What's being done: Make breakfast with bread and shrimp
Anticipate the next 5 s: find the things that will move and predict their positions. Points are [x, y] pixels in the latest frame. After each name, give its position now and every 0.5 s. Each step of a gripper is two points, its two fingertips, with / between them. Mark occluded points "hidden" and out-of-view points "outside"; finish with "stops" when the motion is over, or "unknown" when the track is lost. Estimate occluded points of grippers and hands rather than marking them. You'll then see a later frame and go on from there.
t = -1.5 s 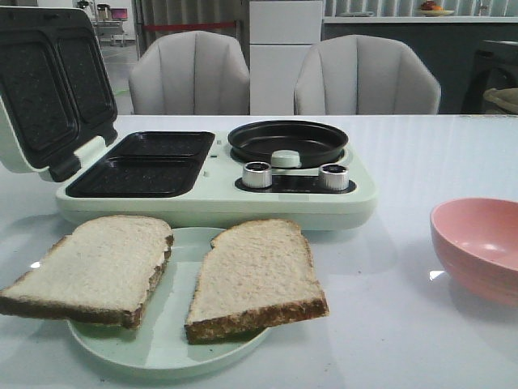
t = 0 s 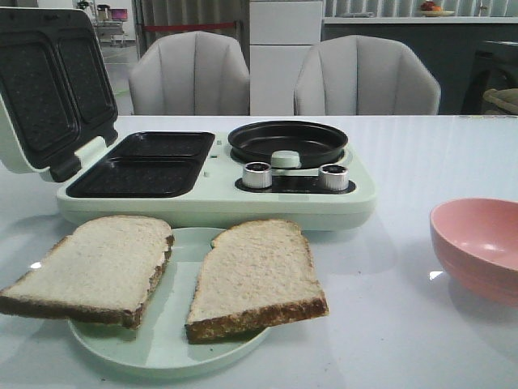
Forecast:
pale bread slice: [92, 270] [92, 270] [92, 270] [92, 270] [92, 270] [92, 270] [95, 268] [99, 246] [102, 122] [116, 78] [138, 89]
robot's left gripper: outside outside outside outside outside [32, 261]/[0, 356] [50, 254]/[38, 325] [55, 291]/[50, 313] [45, 194]/[45, 215] [21, 18]/[24, 41] [118, 60]/[119, 74]

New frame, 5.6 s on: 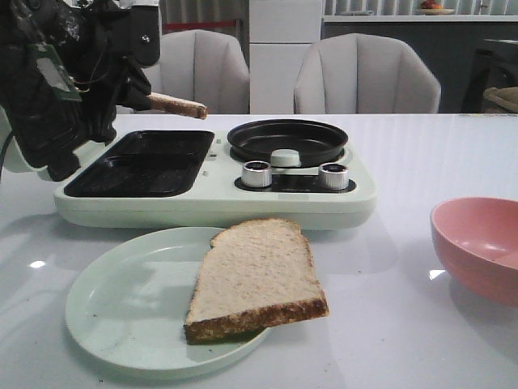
pale bread slice: [165, 103] [163, 114] [161, 125] [159, 135] stops
robot's left gripper: [151, 95]/[151, 105] [148, 110]/[149, 124] [149, 83]/[152, 125] outside/[111, 19] outside outside outside outside stops
robot's right gripper: outside outside outside outside outside outside outside outside [346, 184]/[419, 218] [263, 243]/[326, 265] [252, 256]/[313, 277]

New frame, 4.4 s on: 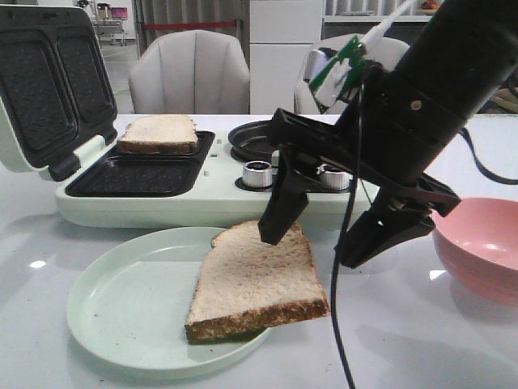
tan bread slice: [257, 280] [257, 280] [257, 280] [259, 250] [262, 212] [222, 176] [149, 141] [128, 146] [134, 156] [141, 163] [144, 166]
robot's right gripper: [268, 240]/[333, 264] [253, 258]/[314, 279] [252, 255]/[312, 277] [261, 275]/[299, 288] [262, 218]/[286, 229] [227, 67]/[251, 83] [143, 87]/[162, 101] [125, 126]/[155, 145] [204, 68]/[241, 74] outside outside

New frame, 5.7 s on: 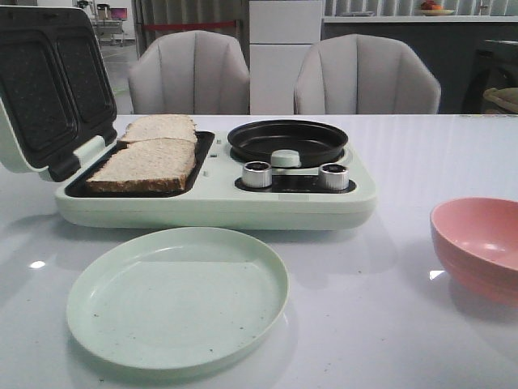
mint green sandwich maker lid: [49, 92] [49, 92] [49, 92] [49, 92] [49, 92] [50, 90] [99, 121] [139, 147] stops
robot's left gripper: outside outside outside outside outside outside [5, 37]/[12, 32] outside outside stops

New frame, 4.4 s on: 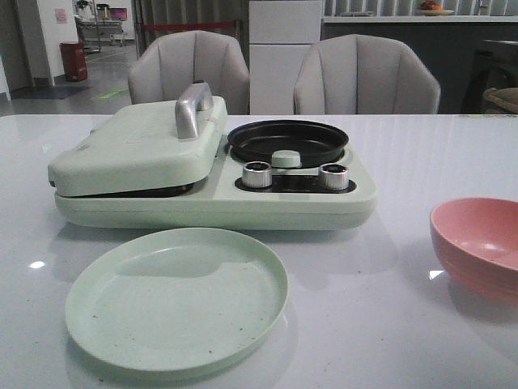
pink bowl: [494, 250] [494, 250] [494, 250] [494, 250] [486, 199] [460, 120] [365, 10] [308, 24] [313, 28] [317, 32] [335, 46]
orange shrimp: hidden hidden hidden hidden hidden [466, 144] [369, 39] [305, 69] [305, 97] [305, 124] [304, 148]
robot's right gripper: outside outside outside outside outside outside outside outside [310, 20]/[313, 3] outside outside

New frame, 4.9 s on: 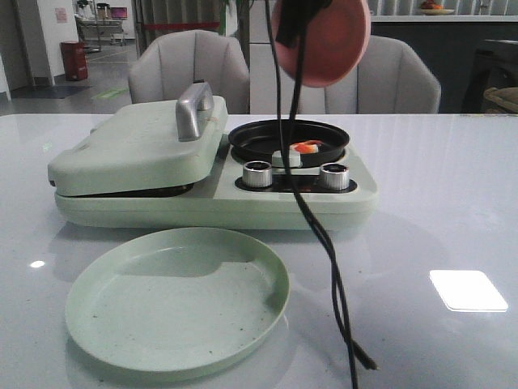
pink bowl: [321, 35] [409, 104] [497, 173] [511, 232] [503, 253] [502, 258] stops

